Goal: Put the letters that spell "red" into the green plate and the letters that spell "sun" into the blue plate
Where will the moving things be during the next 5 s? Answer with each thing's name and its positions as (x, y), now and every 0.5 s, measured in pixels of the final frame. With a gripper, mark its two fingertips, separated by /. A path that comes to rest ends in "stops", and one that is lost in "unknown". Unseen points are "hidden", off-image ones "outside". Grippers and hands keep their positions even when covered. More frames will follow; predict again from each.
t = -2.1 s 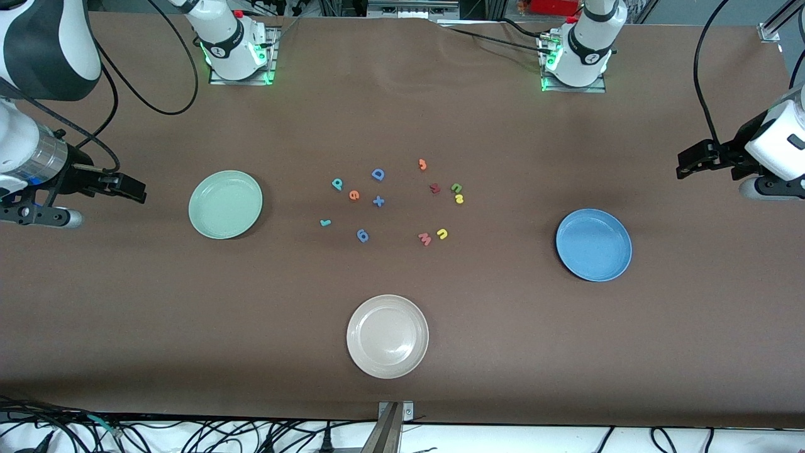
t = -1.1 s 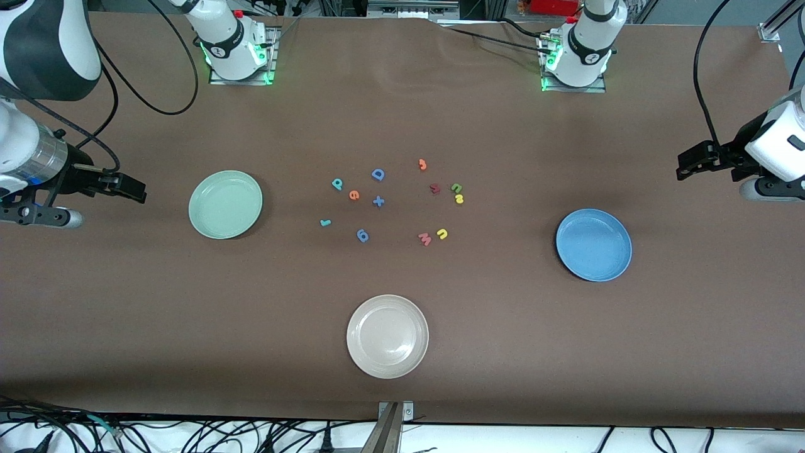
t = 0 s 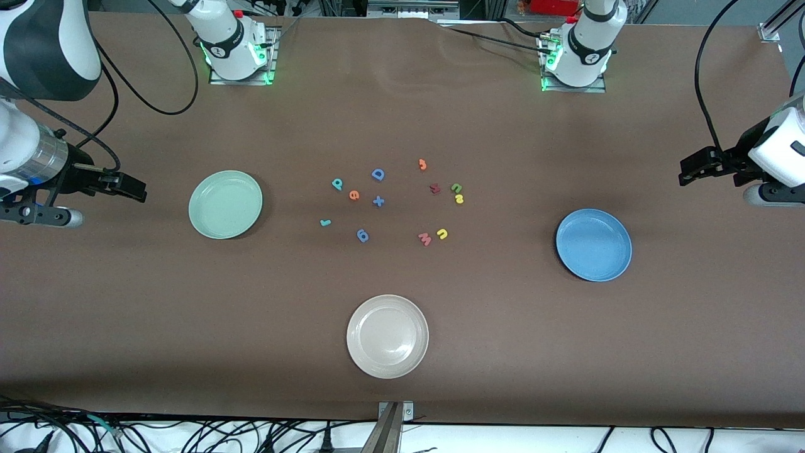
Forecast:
robot's left gripper: (679, 179)/(729, 180) (673, 179)/(723, 180) (588, 180)/(630, 187) (483, 180)/(520, 181) (452, 199)/(485, 195) (450, 208)/(480, 201) (446, 206)/(476, 199) (445, 200)/(471, 194) (454, 199)/(461, 198) (460, 206)/(467, 204) (512, 225)/(520, 223)

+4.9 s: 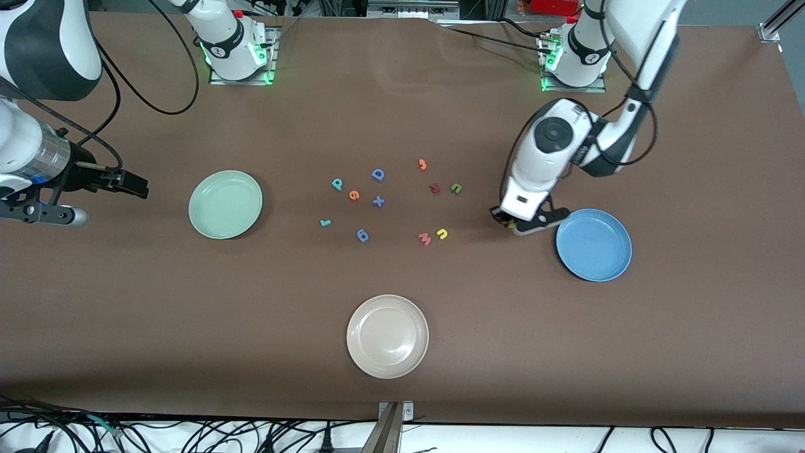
robot's left gripper: (504, 223)/(511, 220) (576, 241)/(584, 239) (582, 242)/(607, 238) (513, 226)/(544, 215) (462, 200)/(490, 187) (448, 198)/(474, 184) (445, 191)/(471, 178) (446, 191)/(470, 179) (452, 189)/(460, 185) (460, 197)/(468, 192) (524, 220)/(533, 216)
robot's right gripper: (101, 189)/(146, 195) (102, 188)/(146, 195) (170, 179)/(209, 197) (241, 169)/(273, 191) (273, 180)/(299, 202) (294, 198)/(315, 222) (313, 203)/(329, 228) (319, 209)/(333, 234) (321, 212)/(332, 232) stops

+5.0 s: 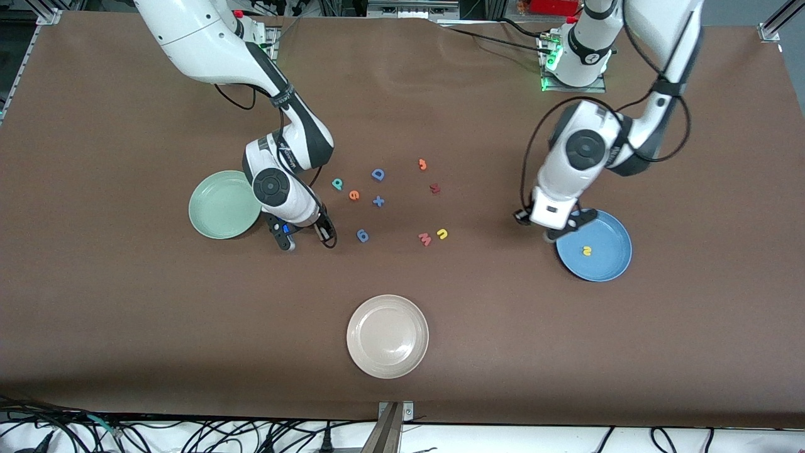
robot's left gripper: (527, 222)/(536, 217) (587, 237)/(598, 233) (563, 243)/(593, 233) (499, 236)/(529, 223) (456, 235)/(485, 222) (433, 235)/(460, 222) (435, 237)/(462, 223) (442, 237)/(455, 230) (443, 235)/(450, 230) (444, 235)/(450, 232) (467, 250)/(474, 246)
robot's right gripper: (325, 218)/(331, 229) (327, 222)/(330, 226) (319, 221)/(321, 225) (262, 205)/(266, 209) (216, 198)/(220, 201) (224, 188)/(228, 191) (217, 185)/(234, 195) (234, 182)/(259, 200) (290, 176)/(310, 200) (327, 177)/(344, 200) (333, 173)/(349, 195)

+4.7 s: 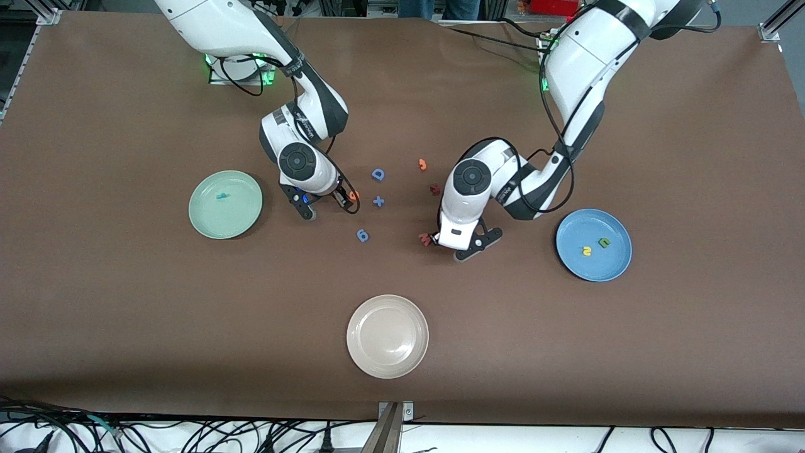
robot's left gripper: (447, 240)/(453, 236) (497, 260)/(505, 256) (573, 272)/(581, 269) (593, 254)/(608, 249) (593, 250)/(628, 244) (618, 206)/(656, 205) (654, 179)/(699, 178) (675, 171)/(725, 171) (687, 168)/(739, 170) stops
robot's right gripper: (330, 175)/(347, 198) (334, 174)/(349, 193) (335, 176)/(346, 191) (334, 175)/(345, 190) (335, 177)/(344, 188) (335, 177)/(343, 188) (333, 176)/(341, 187) (333, 176)/(341, 186) (324, 180)/(331, 190) (276, 184)/(286, 193) (228, 194)/(239, 202)

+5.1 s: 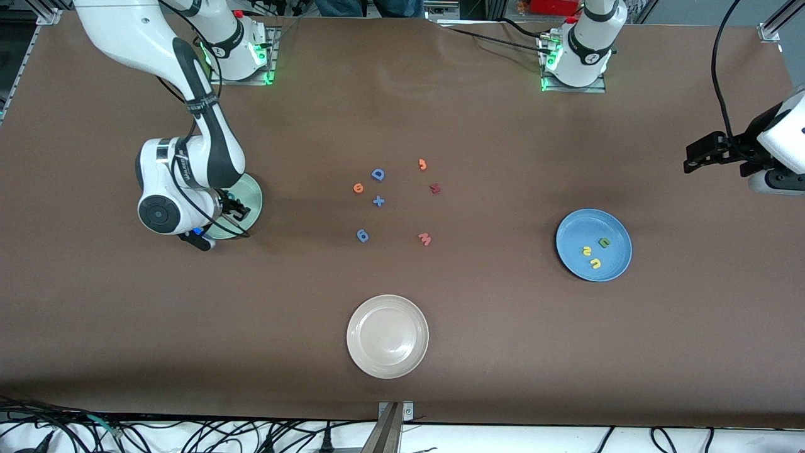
robot's right gripper: (228, 195)/(239, 202) (229, 194)/(243, 204) (229, 194)/(250, 208) (291, 184)/(309, 202) (341, 185)/(360, 210) (351, 184)/(369, 207) (353, 179)/(369, 199) (358, 185)/(365, 193) (342, 183)/(349, 191) (262, 188)/(272, 195) (213, 201)/(223, 206)

